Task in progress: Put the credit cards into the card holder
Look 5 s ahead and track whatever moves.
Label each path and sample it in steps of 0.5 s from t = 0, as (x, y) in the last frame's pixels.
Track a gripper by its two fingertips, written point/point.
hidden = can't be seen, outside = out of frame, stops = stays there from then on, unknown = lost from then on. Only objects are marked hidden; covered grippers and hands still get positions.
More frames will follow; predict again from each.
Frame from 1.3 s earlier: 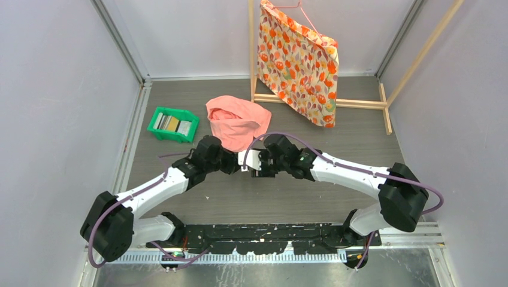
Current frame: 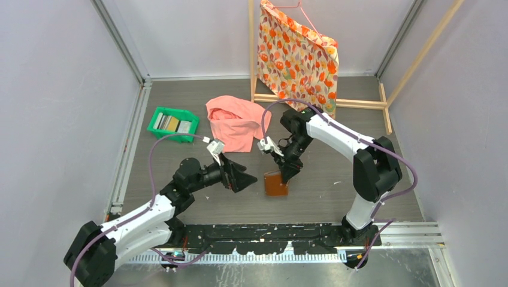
brown leather card holder: (275, 184) (276, 186) (277, 187) (275, 185) (266, 172) (257, 159) stops
robot's left gripper: (246, 168)/(256, 178) (263, 182)/(270, 199) (272, 179)/(276, 190) (275, 184)/(276, 185) (254, 165)/(256, 166) (254, 160)/(256, 159) stops
robot's right gripper: (282, 181)/(281, 179) (283, 184)/(282, 182) (283, 185)/(282, 183) (286, 183)/(279, 168) (276, 145)/(283, 134) (271, 146)/(276, 142) (265, 150)/(269, 147) (266, 150)/(267, 149) stops

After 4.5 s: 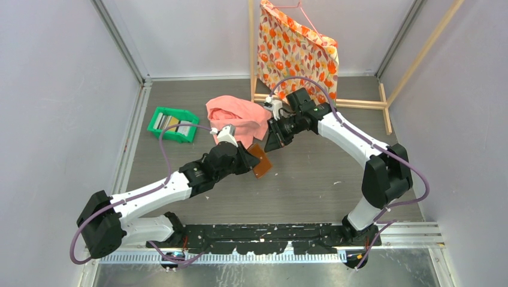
robot's right gripper: (265, 151)/(266, 150) (265, 151)/(266, 151) (265, 156)/(265, 156) (263, 159)/(263, 159) (262, 160)/(262, 160) (261, 162)/(261, 162) (261, 163)/(261, 163) (260, 161)/(260, 161) (260, 161)/(260, 161) (258, 164)/(258, 164) (255, 167)/(255, 167)

